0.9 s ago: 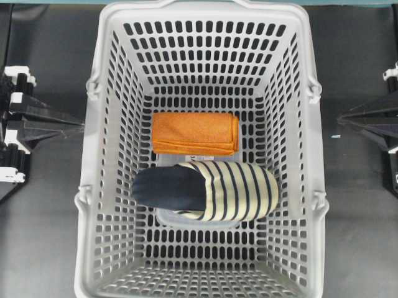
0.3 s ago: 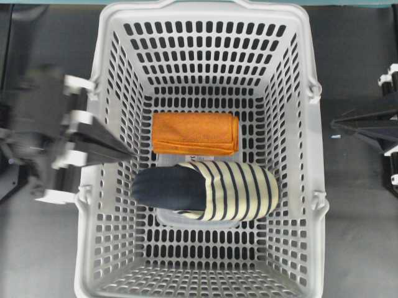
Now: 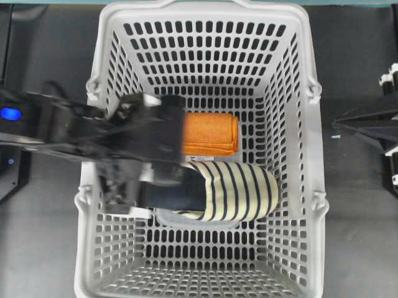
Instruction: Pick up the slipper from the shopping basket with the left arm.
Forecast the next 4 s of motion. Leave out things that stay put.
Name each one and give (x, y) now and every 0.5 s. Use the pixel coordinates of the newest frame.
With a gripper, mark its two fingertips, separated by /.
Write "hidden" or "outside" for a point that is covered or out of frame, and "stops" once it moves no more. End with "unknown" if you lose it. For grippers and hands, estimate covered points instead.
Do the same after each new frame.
striped slipper: (205, 190) (205, 190) (205, 190) (204, 192) (207, 183) (210, 175) (212, 166) (208, 169) (204, 171)
left gripper: (174, 140)/(165, 185) (197, 148)/(190, 198) (210, 163)/(206, 212) (207, 167)/(204, 211) (210, 160)/(207, 202) (212, 153)/(210, 193) (214, 146)/(213, 185) (212, 149)/(211, 188) (211, 151)/(210, 189)

